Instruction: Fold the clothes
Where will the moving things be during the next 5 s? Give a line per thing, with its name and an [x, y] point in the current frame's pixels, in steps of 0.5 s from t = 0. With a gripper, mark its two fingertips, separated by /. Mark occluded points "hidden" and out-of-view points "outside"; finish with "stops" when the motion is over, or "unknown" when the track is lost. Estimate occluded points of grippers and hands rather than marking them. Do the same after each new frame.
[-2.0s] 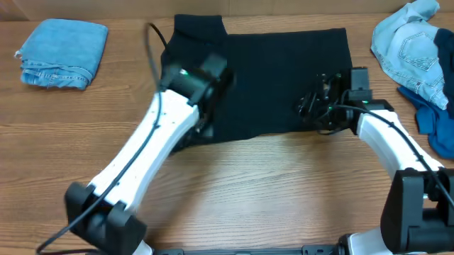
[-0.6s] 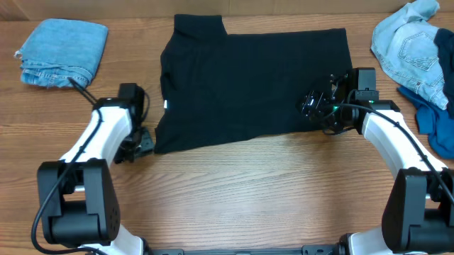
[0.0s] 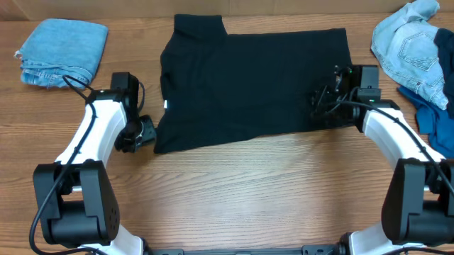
robot's left gripper: [138, 147]/[150, 143] [139, 141]/[158, 135] [143, 141]/[161, 135] [143, 140]/[162, 134] [143, 139]/[162, 133] [143, 139]/[162, 133] [143, 148]/[162, 143] [143, 148]/[165, 139] [143, 148]/[162, 137] [152, 143]/[167, 132] [161, 137]/[162, 137]
robot's right gripper: [306, 96]/[322, 104] [344, 107]/[361, 130] [351, 113]/[363, 134] [354, 112]/[361, 126] [350, 112]/[358, 125] [353, 119]/[356, 123] [353, 127]/[353, 127] stops

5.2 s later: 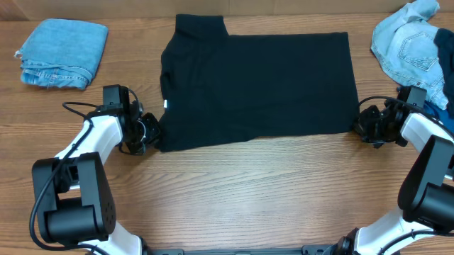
black t-shirt: [253, 86] [242, 93] [237, 100] [235, 105] stops
robot's left gripper: [161, 137]/[161, 137] [142, 148]/[143, 148] [137, 152]/[137, 151] [131, 156]/[132, 155] [125, 161]/[136, 151] [100, 128]/[123, 110] [126, 57]/[157, 50] [145, 53]/[166, 40] [148, 57]/[167, 42] stops
robot's right gripper: [352, 127]/[352, 128] [347, 133]/[347, 133] [341, 145]/[341, 146] [339, 156]/[339, 156] [337, 136]/[351, 150] [346, 112]/[361, 127] [345, 70]/[362, 80] [342, 56]/[356, 68] [342, 47]/[355, 59] [334, 54]/[347, 65] [329, 56]/[341, 65]

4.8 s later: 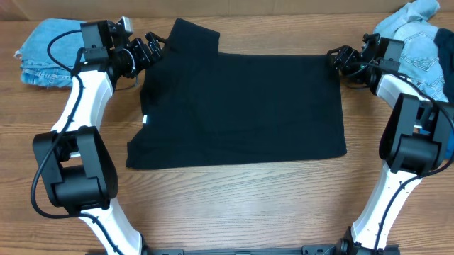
robot's left gripper: [148, 60]/[168, 44] [148, 60]/[168, 44] [148, 60]/[168, 44] [147, 56]/[167, 41] [154, 59]/[169, 43] [142, 61]/[158, 44] [142, 65]/[158, 49] [146, 63]/[163, 48] [161, 64]/[170, 57] [155, 61]/[160, 57] [155, 63]/[160, 59]
robot's right gripper: [329, 55]/[341, 64] [331, 60]/[339, 65] [333, 65]/[334, 66] [330, 65]/[331, 65] [331, 60]/[331, 60] [328, 61]/[328, 61] [328, 62]/[328, 62] [328, 61]/[328, 61] [328, 62]/[328, 62] [327, 65]/[327, 65] [327, 76]/[327, 76]

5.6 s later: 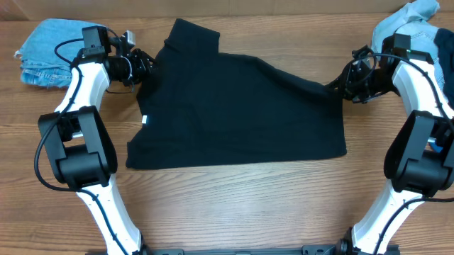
black t-shirt: [230, 109] [227, 111] [226, 113] [226, 113] [226, 113] [226, 113] [226, 113] [226, 113] [226, 113] [226, 115] [229, 119]
robot's left gripper: [156, 69]/[161, 65] [157, 70]/[161, 66] [156, 66]/[168, 57] [162, 39]/[180, 30] [158, 47]/[174, 35] [156, 53]/[172, 39] [161, 56]/[176, 45] [171, 57]/[177, 53] [161, 49]/[163, 48] [166, 61]/[166, 61] [161, 87]/[161, 86]
robot's right gripper: [325, 91]/[325, 91] [327, 106]/[327, 106] [328, 99]/[338, 105] [325, 92]/[338, 101] [320, 87]/[334, 95] [311, 87]/[325, 94] stops

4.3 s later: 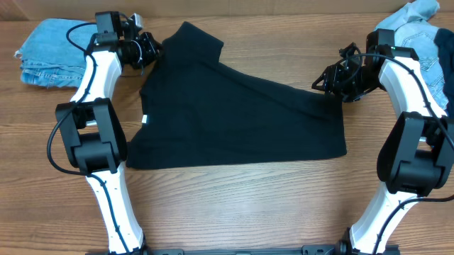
robot's left gripper: [164, 50]/[165, 50] [164, 76]/[164, 76] [151, 81]/[164, 73] [140, 39]/[162, 26] [151, 56]/[169, 42] [164, 58]/[178, 49] [168, 57]/[168, 57] [151, 25]/[151, 25] [158, 17]/[158, 17] stops
robot's right gripper: [312, 88]/[324, 94] [312, 88]/[324, 94] [312, 88]/[324, 95] [312, 88]/[324, 94] [312, 87]/[325, 93] [312, 87]/[324, 93] [312, 87]/[325, 93] [317, 93]/[330, 100] [318, 97]/[334, 108] [310, 107]/[322, 116] [314, 102]/[318, 106]

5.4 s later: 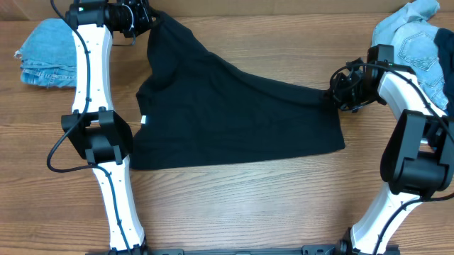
black t-shirt: [222, 113] [223, 113] [228, 118] [232, 122] [233, 121] [233, 122] [235, 124] [236, 125] stops
robot's left gripper: [161, 17]/[161, 17] [164, 19]/[164, 19] [162, 40]/[162, 40] [162, 62]/[162, 62] [153, 66]/[153, 66] [158, 67]/[159, 66] [186, 72]/[187, 72] [186, 90]/[186, 90] [181, 92]/[181, 92] [177, 114]/[178, 114] [174, 115]/[179, 114]
robot's right gripper: [320, 99]/[320, 99] [323, 91]/[323, 91] [326, 90]/[326, 90] [338, 89]/[338, 89] [344, 91]/[344, 91] [345, 92]/[345, 92] [345, 91]/[345, 91] [344, 95]/[344, 95] [345, 98]/[345, 98] [343, 102]/[346, 103] [347, 105]/[350, 107]

